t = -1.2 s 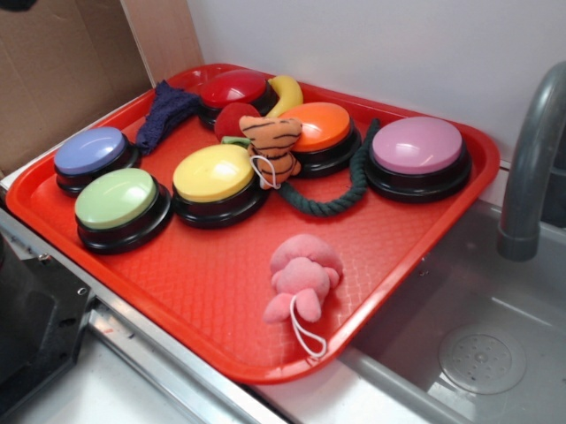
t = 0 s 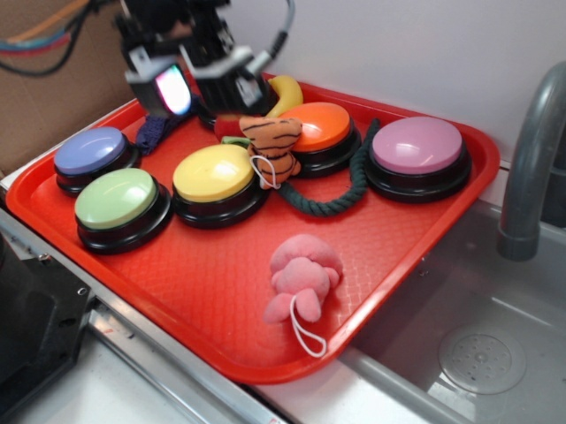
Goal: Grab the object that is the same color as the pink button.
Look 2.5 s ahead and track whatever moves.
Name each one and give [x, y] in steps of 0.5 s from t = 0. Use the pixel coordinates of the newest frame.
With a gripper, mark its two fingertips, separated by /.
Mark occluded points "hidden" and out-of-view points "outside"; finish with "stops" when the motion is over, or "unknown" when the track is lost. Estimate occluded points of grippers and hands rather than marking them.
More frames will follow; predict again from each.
pink plush toy: [304, 277] [310, 280] [316, 282] [297, 244] [262, 179] [172, 28]
robot's right gripper: [187, 111]/[244, 109] [246, 220]/[310, 205] [291, 294]/[366, 287] [312, 299]/[370, 293] [264, 195]/[314, 199] [168, 31]/[208, 41]

